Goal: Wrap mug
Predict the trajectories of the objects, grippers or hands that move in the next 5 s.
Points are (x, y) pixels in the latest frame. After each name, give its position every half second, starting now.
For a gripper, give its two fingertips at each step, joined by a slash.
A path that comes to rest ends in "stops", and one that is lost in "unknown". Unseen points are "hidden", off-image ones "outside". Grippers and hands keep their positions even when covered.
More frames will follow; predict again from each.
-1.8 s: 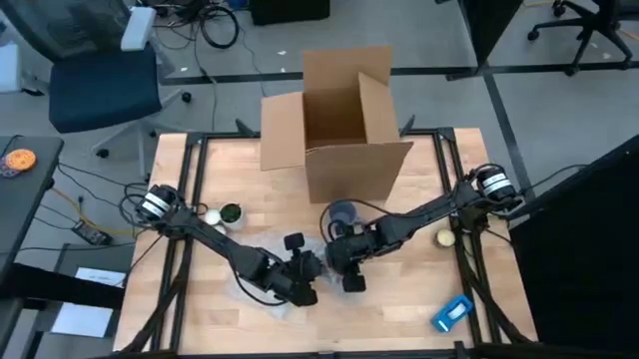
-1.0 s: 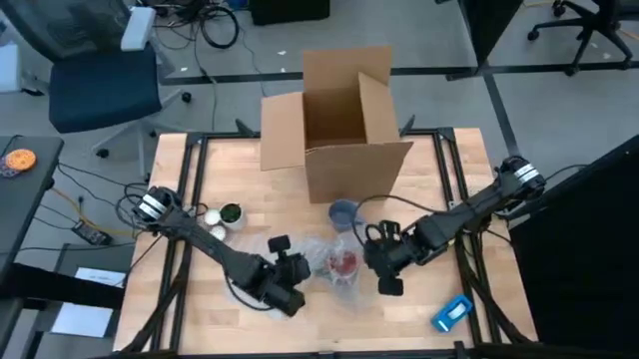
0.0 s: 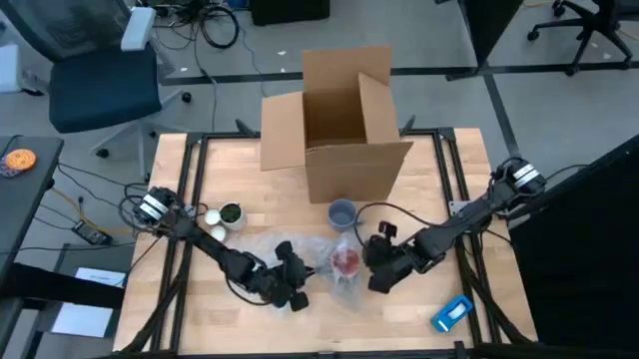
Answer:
left gripper: (313, 268)/(315, 272) (311, 244)/(311, 252) (309, 220)/(307, 232) (327, 276)/(327, 279) (327, 282)/(327, 285) (323, 291)/(323, 294) (322, 282)/(322, 286) (316, 262)/(316, 266) (314, 244)/(314, 248) (330, 264)/(330, 268) (336, 261)/(336, 265)
right gripper: (363, 249)/(363, 253) (366, 267)/(366, 273) (369, 284)/(368, 293) (378, 258)/(378, 267) (372, 245)/(372, 254) (358, 248)/(359, 251) (349, 254)/(350, 258) (342, 262)/(342, 266) (336, 271)/(337, 275) stops

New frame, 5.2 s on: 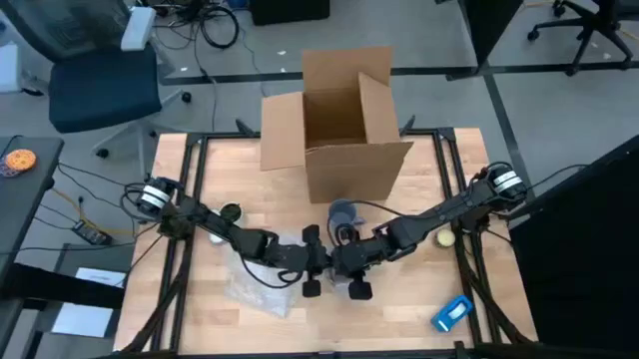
left gripper: (337, 260)/(337, 264) (334, 258)/(334, 262) (337, 262)/(337, 266) (339, 266)/(339, 270) (338, 267)/(338, 271) (336, 269)/(336, 273) (334, 270)/(334, 274) (313, 269)/(313, 273) (313, 272)/(313, 275) (316, 282)/(316, 285) (323, 278)/(323, 281)

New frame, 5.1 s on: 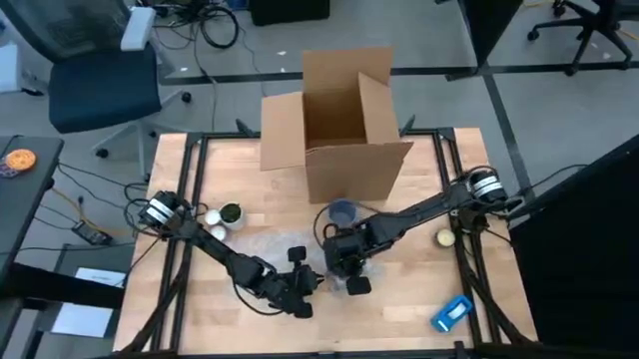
left gripper: (324, 276)/(324, 279) (327, 268)/(327, 271) (326, 268)/(326, 271) (326, 267)/(326, 270) (326, 267)/(326, 270) (326, 267)/(326, 270) (326, 267)/(326, 270) (329, 265)/(329, 268) (331, 264)/(331, 267) (332, 268)/(332, 271) (326, 262)/(326, 265)
right gripper: (333, 268)/(335, 272) (342, 270)/(344, 274) (340, 269)/(342, 273) (341, 269)/(343, 273) (344, 268)/(346, 272) (340, 265)/(342, 269) (339, 271)/(341, 275) (338, 268)/(341, 271) (340, 272)/(342, 279) (344, 266)/(346, 286) (342, 261)/(346, 286)

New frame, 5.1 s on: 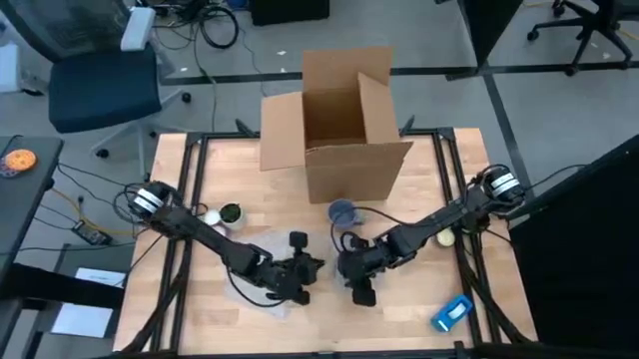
green mug with red interior: hidden hidden (332, 281) (332, 194) (332, 84) (340, 140) (343, 123) (308, 98) (330, 108) (380, 111) (406, 123)
clear bubble wrap sheet: (354, 271) (354, 271) (336, 278) (329, 182) (330, 76) (339, 137) (342, 119) (306, 100) (329, 113) (379, 107) (402, 120)
open cardboard box: (341, 128) (341, 128) (341, 128) (341, 128) (341, 128) (348, 134) (355, 145) (355, 146) (356, 145) (371, 144) (384, 143)
left gripper: (324, 260)/(324, 263) (306, 234)/(307, 237) (295, 224)/(296, 227) (291, 237)/(292, 240) (294, 244)/(295, 248) (283, 239)/(284, 243) (281, 219)/(282, 222) (292, 221)/(293, 224) (289, 221)/(290, 224) (293, 222)/(294, 225) (298, 221)/(299, 224)
right gripper: (341, 260)/(345, 286) (337, 260)/(341, 285) (337, 265)/(341, 304) (341, 181)/(342, 227) (332, 80)/(318, 108) (346, 129)/(338, 164) (346, 112)/(338, 147) (316, 89)/(308, 118) (333, 101)/(326, 131) (382, 102)/(372, 131) (403, 115)/(394, 140)

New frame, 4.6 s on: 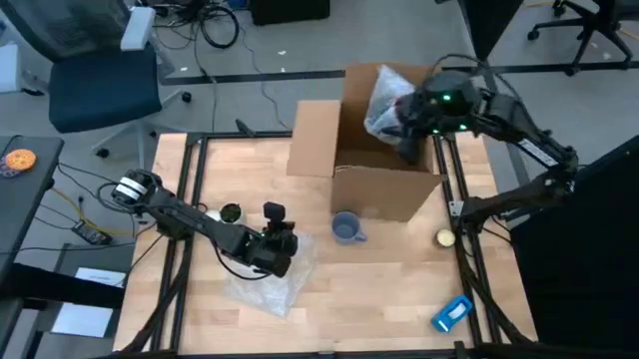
green mug with red interior: (390, 112) (410, 126) hidden hidden hidden hidden hidden hidden (401, 160) stops
clear bubble wrap sheet: (389, 106) (405, 124) hidden hidden hidden hidden hidden hidden (401, 161) stops
open cardboard box: (373, 144) (386, 143) (385, 143) (386, 143) (388, 143) stops
left gripper: (294, 222)/(295, 225) (300, 220)/(301, 223) (301, 221)/(302, 224) (297, 221)/(298, 224) (294, 221)/(295, 224) (293, 221)/(294, 224) (292, 220)/(293, 223) (282, 219)/(283, 222) (275, 227)/(276, 230) (262, 261)/(262, 265) (249, 272)/(249, 277)
right gripper: (391, 103)/(381, 131) (406, 118)/(397, 143) (375, 123)/(367, 147) (374, 127)/(367, 151) (374, 130)/(367, 156) (373, 131)/(366, 159) (371, 132)/(364, 162) (365, 124)/(357, 156) (353, 122)/(344, 148) (331, 182)/(330, 206) (324, 274)/(322, 302)

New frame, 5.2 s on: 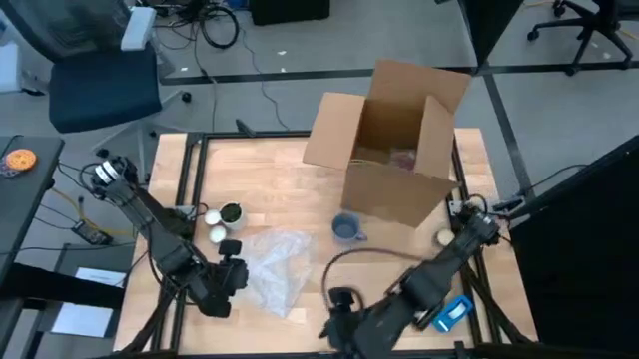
clear bubble wrap sheet: (270, 272) (270, 272) (270, 272) (270, 272) (271, 270) (269, 268) (271, 261) (277, 250) (283, 240) (292, 238) (302, 250)
left gripper: (246, 269)/(246, 274) (259, 264)/(260, 269) (273, 259)/(275, 263) (281, 252)/(283, 256) (266, 248)/(268, 253) (242, 262)/(244, 266) (230, 268)/(232, 272) (227, 265)/(229, 269) (225, 262)/(227, 266) (237, 250)/(241, 258) (259, 244)/(265, 254)
right gripper: (326, 310)/(319, 337) (323, 307)/(320, 331) (321, 303)/(320, 325) (318, 299)/(319, 318) (305, 290)/(307, 307) (295, 269)/(297, 278) (295, 252)/(297, 256) (298, 242)/(300, 244) (301, 231)/(304, 233) (308, 237)/(311, 238) (317, 256)/(320, 256)

